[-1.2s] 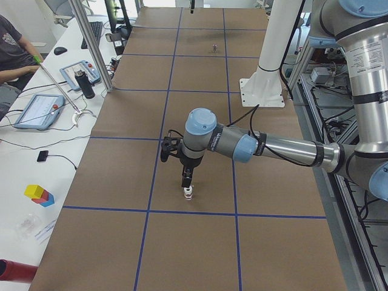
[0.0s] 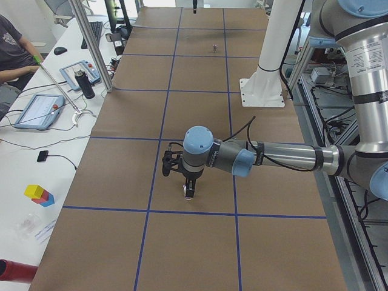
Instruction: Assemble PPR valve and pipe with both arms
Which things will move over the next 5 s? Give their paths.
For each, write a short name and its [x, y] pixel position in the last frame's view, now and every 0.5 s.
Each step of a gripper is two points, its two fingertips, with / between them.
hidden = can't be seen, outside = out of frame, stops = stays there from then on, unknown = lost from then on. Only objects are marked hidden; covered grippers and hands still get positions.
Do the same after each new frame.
white PPR valve: [188, 193] [188, 193] [188, 193] [188, 193] [188, 193] [188, 193] [187, 187] [185, 179] [186, 152] [189, 108] [187, 98]
robot's left gripper: [188, 193]/[190, 173] [178, 194]/[181, 175] [182, 196]/[185, 179] [187, 198]/[191, 180] [188, 198]/[191, 181] [188, 197]/[191, 183] [187, 193]/[189, 184] [186, 187]/[187, 180] [183, 153]/[184, 146] [189, 105]/[189, 100] [188, 84]/[187, 80]
robot's right gripper: [195, 12]/[195, 8] [195, 14]/[195, 10] [195, 15]/[194, 11] [196, 16]/[194, 12] [196, 17]/[194, 12] [196, 17]/[194, 12] [196, 17]/[194, 12] [196, 17]/[194, 12] [196, 18]/[194, 14] [196, 21]/[195, 17] [198, 23]/[196, 19]

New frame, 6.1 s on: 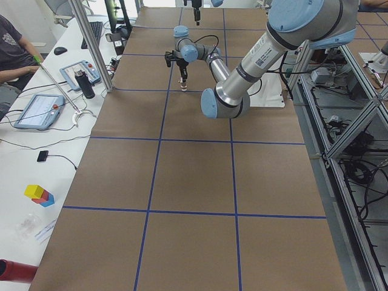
robot's left gripper: [184, 82]/[183, 79] [185, 83]/[184, 79] [185, 83]/[184, 79] [185, 83]/[184, 80] [185, 84]/[184, 80] [184, 84]/[183, 79] [185, 81]/[184, 76] [190, 85]/[188, 79] [190, 88]/[188, 82] [190, 91]/[189, 85] [190, 92]/[189, 85]
robot's right gripper: [198, 24]/[197, 20] [198, 24]/[197, 20] [198, 24]/[197, 20] [198, 24]/[197, 20] [198, 24]/[197, 20] [198, 25]/[197, 20] [198, 25]/[197, 21] [201, 34]/[200, 30] [213, 40]/[210, 35] [216, 44]/[212, 39] [216, 46]/[213, 41]

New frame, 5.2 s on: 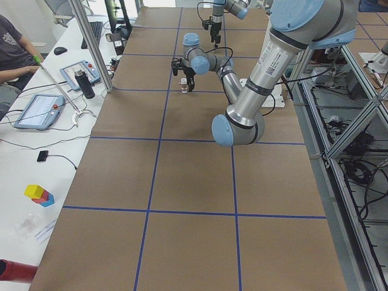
robot's left gripper: [190, 92]/[189, 85] [190, 91]/[189, 85] [190, 91]/[189, 85] [190, 91]/[189, 84] [192, 92]/[190, 85] [191, 106]/[191, 98] [188, 120]/[189, 113] [186, 128]/[188, 120] stops
robot's right gripper: [216, 47]/[213, 42] [216, 48]/[213, 43] [216, 47]/[214, 45] [215, 47]/[214, 45] [212, 47]/[210, 45] [201, 54]/[201, 52] [189, 67]/[191, 65] [184, 72]/[185, 70] stops

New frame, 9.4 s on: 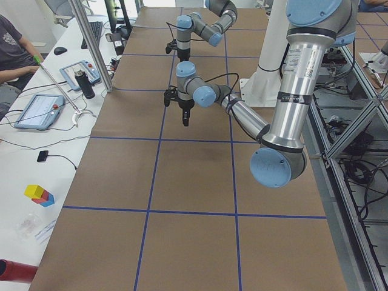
robot's left gripper: [186, 126]/[187, 118] [186, 126]/[187, 117] [186, 126]/[188, 117] [186, 126]/[187, 117] [182, 130]/[184, 121] [175, 156]/[181, 143] [170, 184]/[178, 165] [172, 194]/[178, 174] [174, 195]/[179, 175] [175, 197]/[180, 176] [175, 199]/[180, 178]
robot's right gripper: [183, 76]/[184, 74] [182, 77]/[185, 73] [182, 77]/[185, 72] [182, 75]/[186, 68] [187, 60]/[190, 54] [190, 42]/[190, 35] [195, 24]/[194, 18] [197, 12]/[196, 7] stops

